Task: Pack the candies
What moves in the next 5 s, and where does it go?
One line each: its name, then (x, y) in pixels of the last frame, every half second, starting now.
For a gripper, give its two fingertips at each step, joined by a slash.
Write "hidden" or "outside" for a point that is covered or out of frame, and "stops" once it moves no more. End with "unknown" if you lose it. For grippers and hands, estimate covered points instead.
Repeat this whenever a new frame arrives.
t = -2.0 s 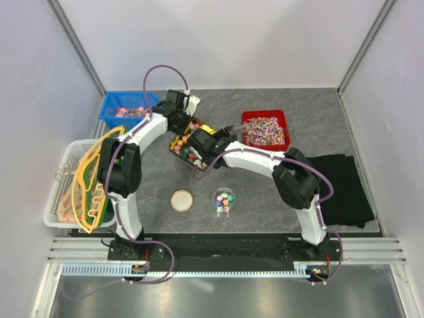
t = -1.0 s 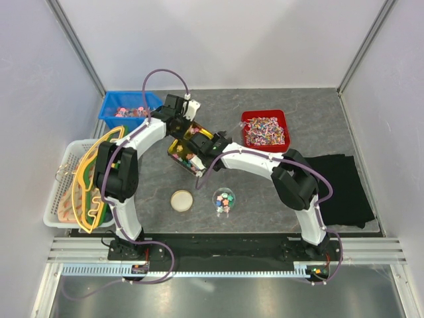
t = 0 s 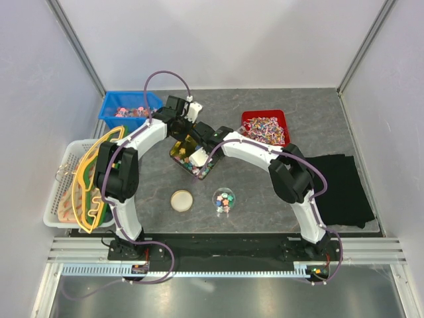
clear plastic scoop: (217, 146) (216, 148) (208, 151) (207, 150) (207, 148) (208, 148) (211, 150) (213, 150) (221, 154) (238, 166) (251, 184)
robot's right gripper: (229, 144)/(225, 140) (227, 149)/(224, 144) (221, 152)/(217, 148) (217, 153)/(214, 148) (212, 155)/(210, 149) (214, 152)/(213, 147) (219, 151)/(217, 146) (219, 150)/(218, 144) (226, 152)/(225, 146) (246, 167)/(244, 161) (259, 179)/(257, 173)

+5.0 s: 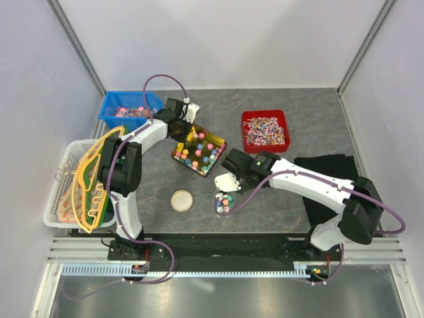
clear plastic scoop: (251, 184) (248, 186) (246, 186) (244, 174) (231, 154) (219, 138) (222, 137) (224, 140) (221, 145) (218, 148) (217, 151)
robot's left gripper: (186, 140)/(186, 140) (185, 140)/(185, 140) (184, 141)/(184, 141) (184, 140)/(184, 140) (184, 140)/(184, 140) (190, 138)/(190, 138) (190, 138)/(190, 138) (191, 139)/(191, 139) (190, 142)/(190, 142) (190, 143)/(190, 143) (195, 144)/(195, 144)
robot's right gripper: (259, 179)/(256, 173) (260, 179)/(258, 173) (258, 179)/(255, 173) (258, 175)/(254, 170) (238, 143)/(235, 137) (231, 131)/(227, 126) (237, 133)/(233, 129) (239, 134)/(234, 130) (234, 144)/(229, 140) (228, 152)/(224, 148) (224, 159)/(220, 155)

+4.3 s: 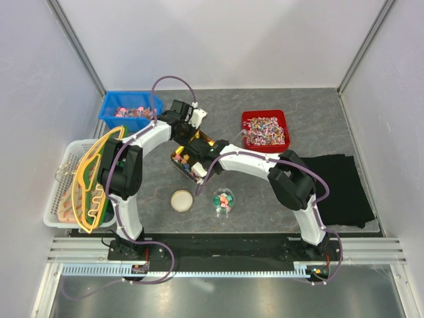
gold square candy tin: (196, 156) (199, 157) (203, 158) (206, 158) (206, 158) (204, 156) (201, 153) (198, 148) (196, 147) stops
clear plastic scoop: (219, 148) (218, 150) (217, 153) (216, 155) (216, 154) (216, 147) (223, 152) (247, 169) (251, 180) stops
robot's left gripper: (189, 144)/(189, 144) (195, 143)/(195, 143) (195, 144)/(195, 144) (196, 141)/(196, 141) (196, 141)/(196, 141) (193, 140)/(193, 140) (190, 140)/(190, 140) (185, 138)/(185, 138) (184, 138)/(184, 138) stops
robot's right gripper: (232, 148)/(228, 144) (226, 157)/(222, 153) (226, 162)/(223, 157) (224, 159)/(222, 154) (222, 159)/(221, 153) (224, 152)/(224, 146) (230, 159)/(229, 153) (258, 174)/(257, 168) (260, 174)/(257, 168) (264, 178)/(261, 172) (263, 178)/(260, 172)

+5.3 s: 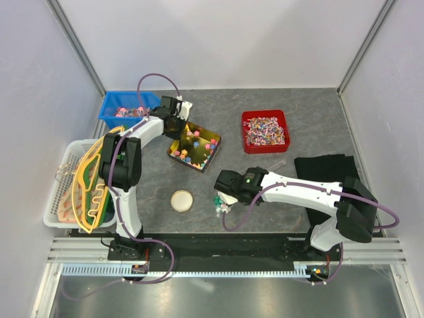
gold square candy tin: (194, 146) (194, 146) (194, 146) (195, 147) (197, 149) (195, 146) (195, 146) (199, 153) (208, 161) stops
clear plastic scoop: (252, 182) (250, 181) (248, 180) (241, 164) (230, 141) (229, 134) (231, 132) (229, 129) (234, 133) (248, 140) (259, 136)
robot's left gripper: (181, 138)/(181, 138) (181, 138)/(181, 138) (181, 138)/(181, 138) (183, 138)/(183, 138) (188, 137)/(188, 137) (181, 128)/(181, 128) (186, 129)/(186, 129) (193, 139)/(193, 139) (201, 146)/(201, 146) (202, 146)/(202, 146) (200, 143)/(201, 144)
robot's right gripper: (264, 175)/(261, 170) (259, 174)/(255, 169) (257, 176)/(253, 171) (249, 150)/(246, 144) (241, 134)/(238, 129) (240, 125)/(237, 120) (243, 125)/(239, 121) (238, 121)/(233, 118) (247, 127)/(244, 122) (258, 137)/(256, 131) (266, 134)/(266, 128)

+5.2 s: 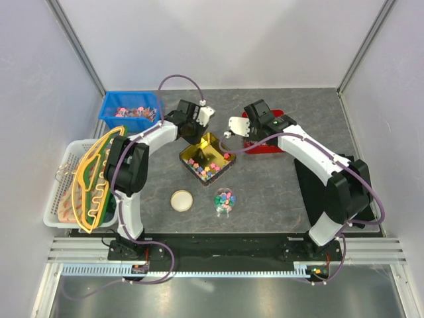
clear plastic scoop: (264, 134) (261, 139) (252, 141) (246, 144) (244, 146) (242, 144) (243, 143) (254, 140) (251, 144) (245, 149) (236, 155)
robot's left gripper: (196, 139)/(200, 142) (196, 115)/(202, 122) (204, 127)/(208, 132) (206, 129)/(208, 133) (203, 127)/(207, 131) (204, 130)/(209, 133) (203, 129)/(208, 132) (191, 127)/(198, 130) (191, 137)/(198, 141) (194, 142)/(199, 145) (198, 143)/(198, 143)
robot's right gripper: (267, 134)/(268, 128) (255, 138)/(258, 133) (238, 145)/(240, 139) (239, 144)/(241, 139) (233, 149)/(234, 143) (229, 143)/(232, 137) (232, 141)/(235, 135) (249, 137)/(252, 131) (252, 137)/(254, 131) (244, 151)/(243, 145) (239, 149)/(237, 143)

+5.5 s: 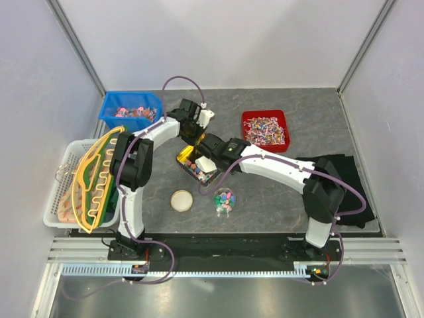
gold square candy tin: (203, 159) (204, 160) (205, 160) (204, 161) (206, 162) (209, 162) (211, 165) (212, 168) stops
clear plastic scoop: (229, 160) (227, 160) (225, 161) (223, 162) (222, 164) (222, 164) (221, 167) (222, 168) (222, 166) (222, 163) (221, 162)
robot's left gripper: (197, 144)/(197, 144) (203, 143)/(203, 143) (203, 141)/(203, 141) (204, 141)/(204, 141) (206, 142)/(206, 142) (212, 137)/(212, 137) (213, 139)/(213, 139) (211, 148)/(211, 148) (211, 149)/(211, 149) (208, 151)/(208, 151) (203, 147)/(203, 147)
robot's right gripper: (240, 147)/(237, 142) (240, 151)/(236, 147) (241, 154)/(237, 150) (235, 160)/(231, 156) (234, 163)/(231, 158) (237, 163)/(233, 158) (234, 167)/(231, 162) (233, 173)/(230, 168) (233, 174)/(232, 169) (232, 169)/(231, 163) (238, 165)/(237, 159)

